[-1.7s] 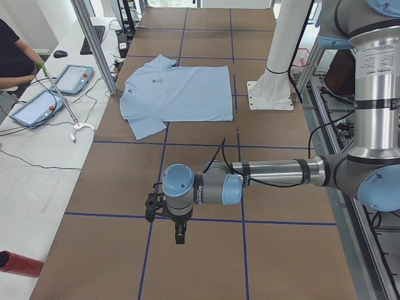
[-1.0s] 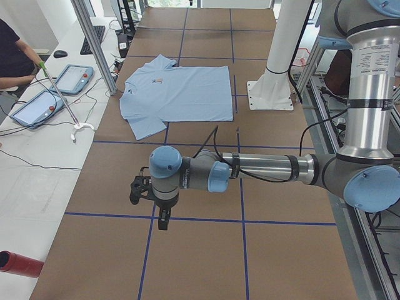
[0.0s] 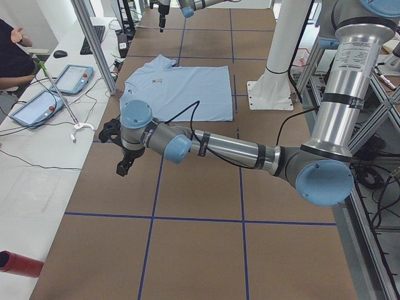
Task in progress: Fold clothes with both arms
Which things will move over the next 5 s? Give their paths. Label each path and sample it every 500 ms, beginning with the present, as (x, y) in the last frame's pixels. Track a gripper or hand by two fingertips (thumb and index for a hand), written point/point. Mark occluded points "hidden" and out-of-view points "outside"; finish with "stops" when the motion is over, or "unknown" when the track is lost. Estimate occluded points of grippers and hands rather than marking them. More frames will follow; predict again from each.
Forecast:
person's hand: (22, 28)/(15, 31) (10, 23)/(6, 22) (3, 18)/(1, 15) (5, 16)/(6, 11) (4, 23)/(1, 19) (32, 52)/(31, 54) (42, 63)/(44, 67) stops
robot's left gripper: (125, 173)/(138, 155) (125, 171)/(138, 153) (125, 171)/(138, 153) (125, 170)/(138, 153) (124, 170)/(137, 152) (124, 169)/(137, 152) (125, 168)/(138, 150) (125, 167)/(138, 149) (125, 167)/(138, 149) (124, 167)/(136, 149) (109, 159)/(122, 142)
robot's right gripper: (162, 34)/(161, 29) (158, 45)/(157, 39) (160, 51)/(159, 45) (161, 56)/(160, 51) (161, 58)/(161, 53) (161, 59)/(161, 55) (159, 58)/(159, 58) (153, 58)/(153, 58) (152, 73)/(152, 73) (148, 79)/(148, 77) (145, 73)/(148, 66)

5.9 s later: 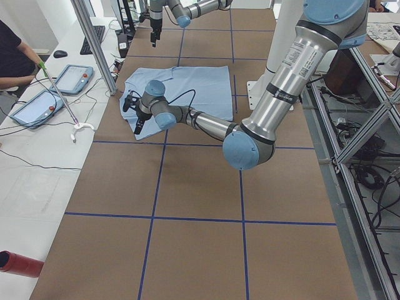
robot's left gripper: (136, 133)/(140, 120) (135, 139)/(139, 127) (133, 142)/(137, 131) (135, 143)/(138, 133) (135, 142)/(138, 133) (136, 140)/(137, 136) (137, 135)/(137, 135) (137, 118)/(137, 118) (147, 100)/(147, 100) (146, 94)/(146, 94) (145, 93)/(145, 91)

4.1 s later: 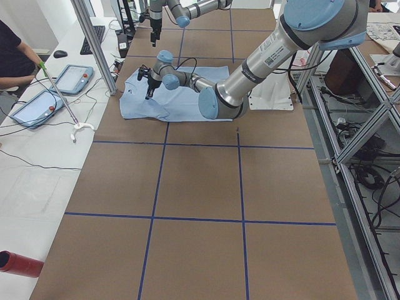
person's hand: (42, 63)/(44, 67) (42, 63)/(44, 67) (42, 63)/(44, 67) (42, 63)/(44, 67) (42, 63)/(44, 67) (42, 63)/(44, 67) (40, 61)/(42, 65) (24, 46)/(24, 47) (8, 30)/(7, 28) (1, 24)/(0, 21) (1, 24)/(0, 21)
robot's left gripper: (147, 99)/(147, 99) (146, 94)/(146, 94) (145, 93)/(145, 91) (146, 97)/(149, 87) (160, 100)/(164, 89) (173, 99)/(177, 87) (174, 97)/(179, 85) stops
robot's right gripper: (155, 48)/(159, 42) (155, 48)/(159, 42) (155, 49)/(159, 43) (159, 49)/(162, 43) (182, 50)/(185, 45) (207, 58)/(210, 52) (221, 64)/(222, 59) (224, 67)/(225, 61) (225, 70)/(225, 63) (226, 70)/(226, 66) (226, 69)/(226, 69)

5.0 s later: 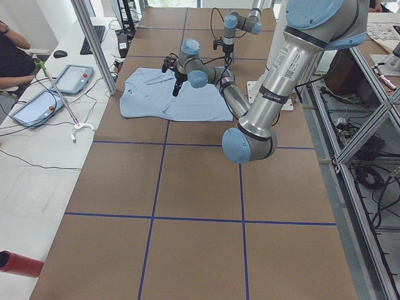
light blue T-shirt: (177, 94) (177, 93) (177, 93) (177, 93) (177, 93) (177, 93) (177, 93) (177, 92) (177, 92) (184, 91) (194, 90)
person's hand: (1, 24)/(0, 21) (1, 24)/(0, 21) (1, 24)/(0, 21) (12, 33)/(11, 33) (25, 46)/(25, 48) (39, 59)/(39, 63) (43, 63)/(44, 67) stops
robot's left gripper: (175, 96)/(179, 84) (182, 102)/(186, 90) (214, 112)/(213, 99) (225, 119)/(223, 107) (229, 122)/(226, 112) (230, 123)/(227, 113) (231, 123)/(229, 115) (231, 121)/(230, 118) (231, 114)/(231, 114) (236, 106)/(236, 105) (249, 101)/(249, 100)
robot's right gripper: (226, 69)/(226, 69) (226, 66)/(226, 66) (223, 63)/(223, 63) (222, 63)/(222, 62) (222, 63)/(222, 62) (221, 62)/(221, 62) (221, 62)/(221, 62) (220, 62)/(220, 61) (220, 61)/(220, 61) (227, 58)/(227, 58) (242, 52)/(242, 51)

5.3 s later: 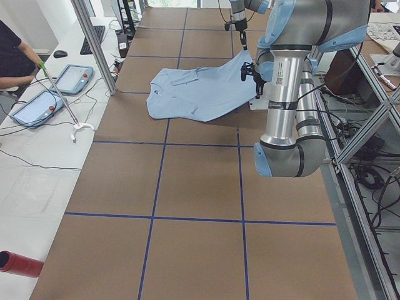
light blue T-shirt: (201, 90) (196, 93) (192, 94) (187, 94) (182, 94) (179, 94) stops
robot's left gripper: (257, 99)/(257, 98) (246, 97)/(246, 97) (214, 101)/(214, 101) (191, 99)/(191, 99) (172, 104)/(172, 104) (161, 111)/(161, 111) (157, 114)/(157, 114) (155, 111)/(155, 111) (155, 109)/(155, 109) (154, 111)/(156, 106) (154, 110)/(158, 99)
robot's right gripper: (246, 51)/(246, 51) (233, 54)/(233, 54) (209, 51)/(209, 51) (188, 53)/(188, 53) (174, 55)/(175, 55) (168, 57)/(168, 57) (167, 58)/(167, 58) (167, 59)/(167, 58) (167, 60)/(167, 59) (165, 60)/(170, 57) (177, 59)/(183, 56)

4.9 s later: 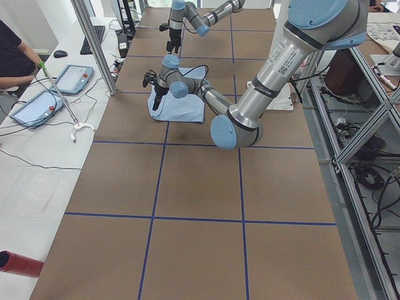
light blue T-shirt: (178, 94) (178, 94) (178, 94) (180, 94) (181, 93) (189, 90) (204, 86) (214, 82) stops
robot's left gripper: (154, 110)/(157, 99) (154, 109)/(158, 98) (154, 107)/(158, 97) (154, 107)/(158, 97) (155, 107)/(158, 96) (156, 110)/(159, 99) (156, 112)/(160, 101) (164, 112)/(166, 100) (196, 107)/(193, 95) (211, 109)/(206, 98) (210, 113)/(204, 103)
robot's right gripper: (171, 58)/(177, 55) (196, 66)/(200, 62) (201, 70)/(205, 66) (201, 70)/(203, 68) (204, 67)/(204, 67) (231, 64)/(231, 64) (254, 68)/(254, 67) (242, 63)/(243, 59) (225, 56)/(228, 54) (221, 59)/(225, 56) (220, 60)/(224, 57)

